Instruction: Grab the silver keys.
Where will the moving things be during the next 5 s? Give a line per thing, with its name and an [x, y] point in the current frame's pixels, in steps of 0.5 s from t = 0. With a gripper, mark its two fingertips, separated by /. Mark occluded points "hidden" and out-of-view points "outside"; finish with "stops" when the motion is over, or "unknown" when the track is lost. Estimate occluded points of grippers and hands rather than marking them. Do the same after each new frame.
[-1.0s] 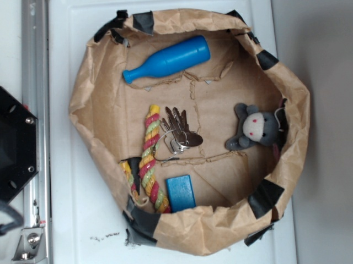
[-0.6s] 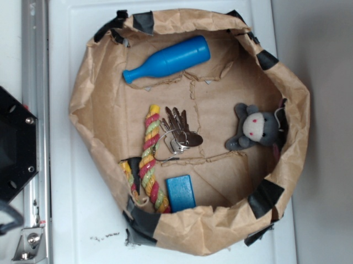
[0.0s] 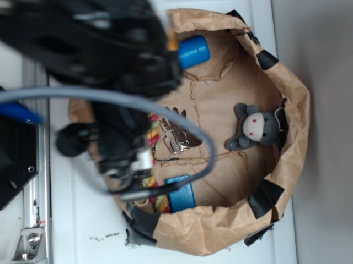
robot's right gripper: [132, 112]/[135, 186] [169, 134]/[169, 196] [169, 138]/[168, 196] [170, 138]/[168, 196] [179, 135]/[177, 189] [173, 110]/[173, 161] [170, 106]/[170, 155] [166, 121]/[165, 169] [174, 132]/[174, 181] [174, 137]/[173, 184] [177, 138]/[177, 183]

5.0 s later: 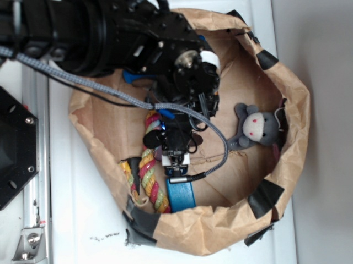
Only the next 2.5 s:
silver keys on a ring: [178, 134] [182, 135] [186, 135] [185, 137] hidden hidden
robot's right gripper: [177, 138]/[177, 183] [179, 148]/[179, 181] [176, 159]/[176, 173] [173, 162]/[173, 174] [185, 145]/[189, 158] [161, 144]/[167, 161]

